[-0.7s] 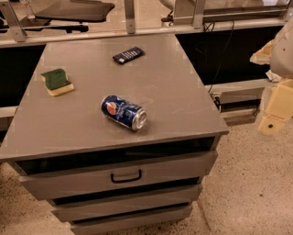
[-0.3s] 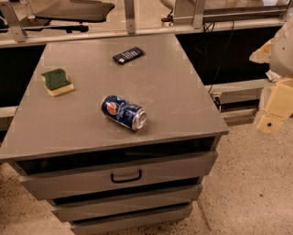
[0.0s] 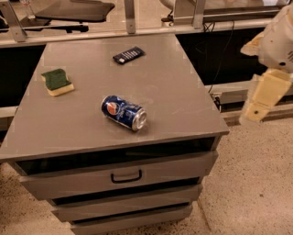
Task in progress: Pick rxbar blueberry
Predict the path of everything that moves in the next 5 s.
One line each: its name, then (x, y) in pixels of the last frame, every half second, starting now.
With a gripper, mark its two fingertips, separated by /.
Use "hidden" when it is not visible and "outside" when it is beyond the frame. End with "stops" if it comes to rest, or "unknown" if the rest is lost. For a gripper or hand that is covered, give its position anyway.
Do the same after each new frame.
robot gripper: (249, 126)/(242, 120) (209, 91)/(206, 81) (187, 65)/(185, 55) (177, 51)/(175, 42) (169, 50)/(168, 44) (139, 56)/(137, 50) (125, 56)/(124, 50) (124, 56)/(123, 51) (121, 59)/(119, 53) (120, 61)/(115, 55) (121, 60)/(117, 55)

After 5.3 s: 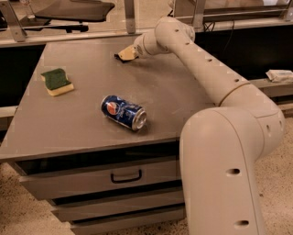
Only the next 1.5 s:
dark blue snack bar: (130, 54) (133, 48) (133, 37) (131, 24)
robot gripper: (121, 59)/(119, 55) (125, 49)/(123, 46) (125, 36)/(124, 33) (124, 21)/(124, 18)

